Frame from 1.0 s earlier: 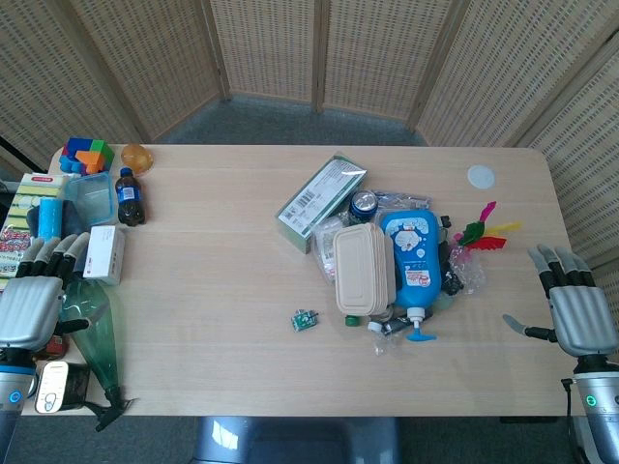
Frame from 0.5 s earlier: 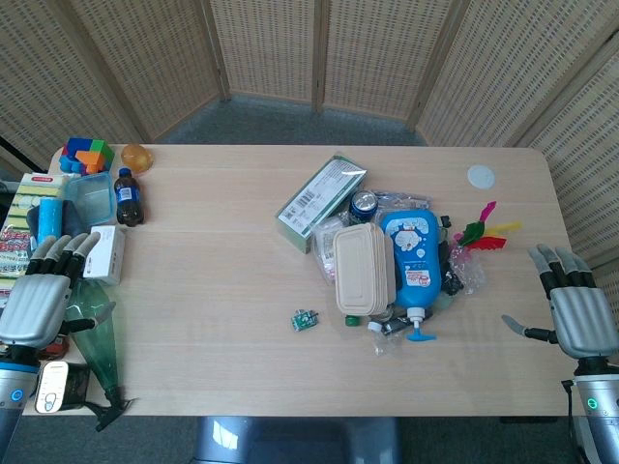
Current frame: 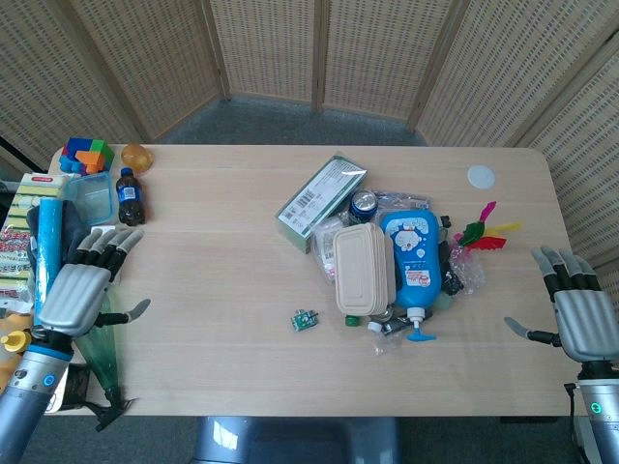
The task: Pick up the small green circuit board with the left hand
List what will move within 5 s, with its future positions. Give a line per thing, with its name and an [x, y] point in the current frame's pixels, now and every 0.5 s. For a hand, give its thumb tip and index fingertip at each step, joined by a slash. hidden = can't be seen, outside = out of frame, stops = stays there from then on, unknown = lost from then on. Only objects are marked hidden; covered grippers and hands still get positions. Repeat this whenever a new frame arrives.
small green circuit board: [305, 320] [305, 320] [305, 320] [305, 320] [305, 320] [305, 320] [305, 320] [303, 320] [297, 323] [294, 323] [285, 314]
left robot hand: [149, 301]/[142, 232] [213, 297]/[206, 276] [254, 306]/[244, 289] [268, 313]/[270, 293] [279, 324]/[287, 304] [283, 332]/[296, 312] [288, 338]/[303, 317] [291, 338]/[305, 318] [291, 337]/[299, 320] [289, 336]/[296, 320] [283, 327]/[288, 310]
right robot hand: [506, 318]/[533, 249] [516, 322]/[547, 253] [525, 323]/[557, 253] [531, 325]/[566, 254] [536, 326]/[573, 255] [541, 327]/[578, 256] [546, 327]/[587, 258] [552, 329]/[595, 259] stops

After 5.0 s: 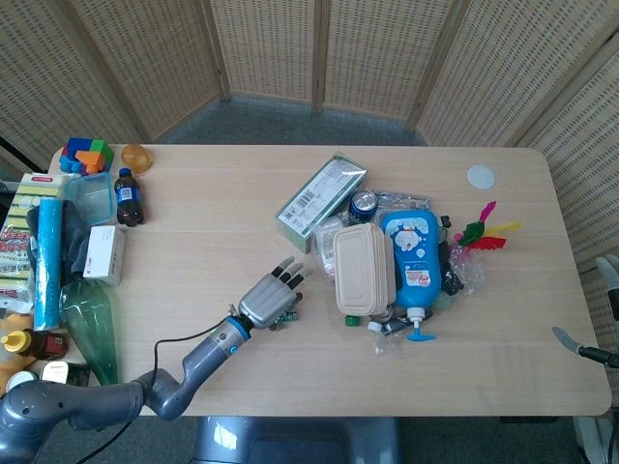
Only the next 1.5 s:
small green circuit board: [285, 314] [281, 296] [268, 258] [245, 231]
left robot hand: [283, 327]/[288, 310] [280, 309]/[283, 294] [268, 274]/[266, 255] [247, 247]/[243, 228]
right robot hand: [553, 328]/[598, 258] [545, 326]/[587, 256] [530, 323]/[567, 253] [524, 321]/[560, 251]

